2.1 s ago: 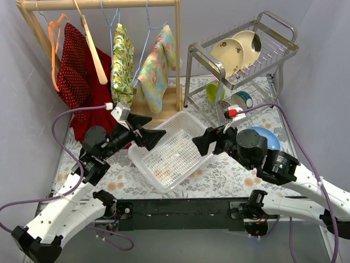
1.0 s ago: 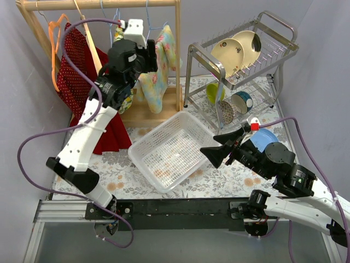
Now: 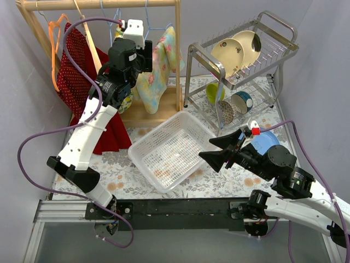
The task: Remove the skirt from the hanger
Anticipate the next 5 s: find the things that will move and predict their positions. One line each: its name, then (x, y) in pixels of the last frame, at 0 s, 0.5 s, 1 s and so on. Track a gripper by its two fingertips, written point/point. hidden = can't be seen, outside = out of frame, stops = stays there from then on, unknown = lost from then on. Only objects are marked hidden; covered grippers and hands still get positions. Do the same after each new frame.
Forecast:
pastel floral skirt: (157, 70) (157, 69) (156, 66) (153, 63) (152, 67) (154, 95) (159, 105) (161, 97) (160, 97) (177, 107) (197, 119)
blue wire hanger: (152, 45) (150, 45) (147, 42) (146, 38) (143, 41) (144, 73) (147, 87) (147, 84) (145, 84) (139, 82) (133, 79)
robot's left gripper: (132, 54)/(147, 56) (138, 61)/(143, 61) (142, 57)/(143, 57) (141, 50)/(143, 51) (133, 60)/(134, 60) (136, 96)/(137, 96) (137, 103)/(138, 103) (137, 102)/(138, 102) (135, 102)/(136, 102) (129, 98)/(130, 99) (124, 97)/(126, 97)
robot's right gripper: (199, 152)/(208, 140) (201, 152)/(210, 139) (203, 152)/(212, 139) (203, 151)/(212, 139) (199, 148)/(210, 136) (172, 138)/(187, 126) (154, 134)/(169, 121) (140, 136)/(153, 125) (152, 124)/(152, 124) (198, 110)/(198, 110) (195, 109)/(195, 109)

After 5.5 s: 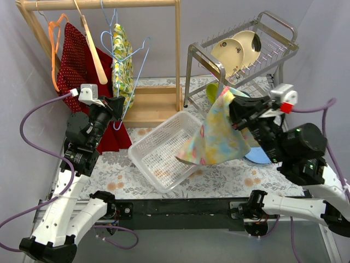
pastel floral skirt: (218, 131) (191, 137) (181, 140) (180, 131) (177, 130) (171, 143) stops
blue wire hanger: (127, 76) (126, 75) (126, 75) (125, 74) (126, 74) (126, 74) (128, 68) (128, 56) (143, 52) (143, 42) (146, 34)
robot's left gripper: (122, 96)/(123, 96) (122, 96)/(123, 96) (121, 96)/(122, 96) (121, 96)/(122, 96) (120, 96)/(122, 96) (121, 96)/(123, 96) (123, 87)/(125, 87) (126, 75)/(127, 75) (136, 76)/(137, 76) (133, 69)/(135, 69) (141, 57)/(143, 57)
robot's right gripper: (222, 93)/(222, 93) (186, 98)/(186, 98) (169, 99)/(169, 99) (166, 88)/(166, 88) (161, 88)/(161, 88) (186, 132)/(186, 132) (190, 140)/(206, 134) (174, 135)/(179, 132) (176, 148)/(186, 143) (178, 144)/(193, 135) (180, 147)/(194, 137)

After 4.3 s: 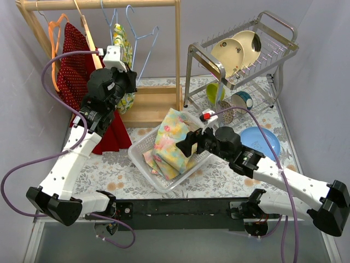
blue wire hanger: (142, 47) (143, 32) (151, 40) (152, 41) (152, 42) (151, 42) (147, 42) stops
blue wire hanger: (113, 43) (113, 43) (113, 43) (113, 43) (113, 43) (113, 43) (113, 43) (114, 43) (117, 39) (118, 45) (119, 40)
robot's left gripper: (134, 72)/(136, 72) (136, 56)/(138, 56) (143, 60)/(154, 61) (121, 60)/(145, 61) (118, 58)/(134, 57) (109, 62)/(125, 60) (112, 68)/(119, 68) (116, 68)/(118, 68) (118, 61)/(119, 61) (114, 67)/(115, 67) (117, 58)/(118, 58)
robot's right gripper: (176, 143)/(191, 134) (181, 146)/(194, 136) (180, 148)/(192, 138) (181, 148)/(193, 138) (184, 150)/(195, 139) (185, 151)/(196, 141) stops

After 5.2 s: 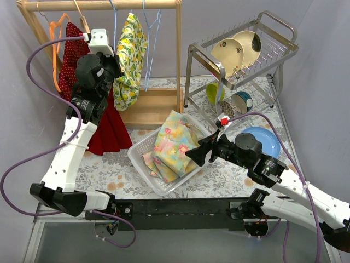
lemon print skirt: (130, 63) (126, 77) (127, 102) (127, 116) (130, 124) (139, 124) (173, 146) (184, 158) (175, 156) stops
blue wire hanger: (120, 33) (117, 46) (119, 67) (119, 82) (119, 93) (118, 95) (105, 90) (97, 76) (98, 59) (99, 47) (98, 44)
robot's left gripper: (116, 55)/(117, 55) (110, 67)/(112, 67) (111, 97)/(112, 97) (107, 117)/(108, 117) (109, 124)/(110, 125) (106, 125)/(107, 125) (98, 121)/(99, 121) (96, 111)/(97, 111) (100, 93)/(102, 93) (99, 84)/(101, 84) (100, 79)/(102, 79)
robot's right gripper: (186, 152)/(198, 142) (184, 148)/(197, 137) (158, 147)/(169, 133) (121, 153)/(132, 135) (114, 149)/(115, 147) (160, 141)/(160, 141) (203, 132)/(203, 132) (193, 131)/(193, 131) (184, 123)/(184, 123) (185, 149)/(185, 149) (186, 150)/(194, 145)

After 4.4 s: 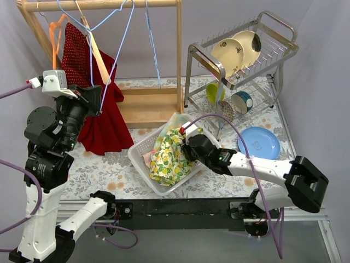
blue wire hanger: (100, 48) (98, 45) (97, 43) (95, 50) (91, 59) (100, 64) (114, 54) (122, 40) (130, 36) (129, 42) (129, 42)
robot's left gripper: (99, 85)/(101, 85) (100, 79)/(102, 79) (101, 80)/(102, 80) (103, 85)/(105, 85) (99, 94)/(101, 94) (99, 105)/(100, 104) (113, 86)/(114, 86) (117, 64)/(119, 64) (126, 61)/(127, 61) (107, 65)/(131, 63) (83, 71)/(109, 65)
robot's right gripper: (186, 148)/(186, 148) (185, 152)/(193, 146) (183, 136)/(187, 133) (177, 158)/(180, 157) (173, 151)/(186, 144) (181, 146)/(197, 137) (185, 146)/(200, 137) (188, 146)/(203, 136) (190, 146)/(205, 136) stops

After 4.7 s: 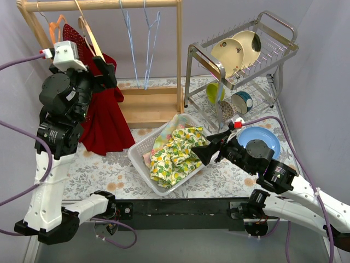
plain red skirt: (104, 104) (104, 104) (105, 104) (105, 104) (109, 101) (112, 100) (111, 106) (111, 111) (108, 122) (109, 130) (110, 130)
beige plastic hanger: (93, 44) (93, 44) (92, 44) (92, 43) (93, 39) (92, 42) (90, 49) (87, 56) (84, 66) (85, 76) (87, 81)
robot's left gripper: (86, 68)/(113, 64) (92, 71)/(115, 66) (89, 67)/(104, 64) (94, 58)/(99, 57) (95, 53)/(100, 52) (91, 46)/(97, 45) (81, 53)/(87, 52) (74, 64)/(80, 62) (67, 76)/(74, 75) (64, 88)/(70, 87) (66, 94)/(72, 93)
robot's right gripper: (192, 147)/(206, 137) (190, 149)/(204, 138) (191, 149)/(205, 139) (192, 149)/(205, 139) (191, 150)/(205, 139) (189, 151)/(203, 140) (188, 151)/(201, 140) (178, 143)/(191, 131) (133, 128)/(147, 113) (94, 139)/(108, 122) (86, 125)/(87, 124)

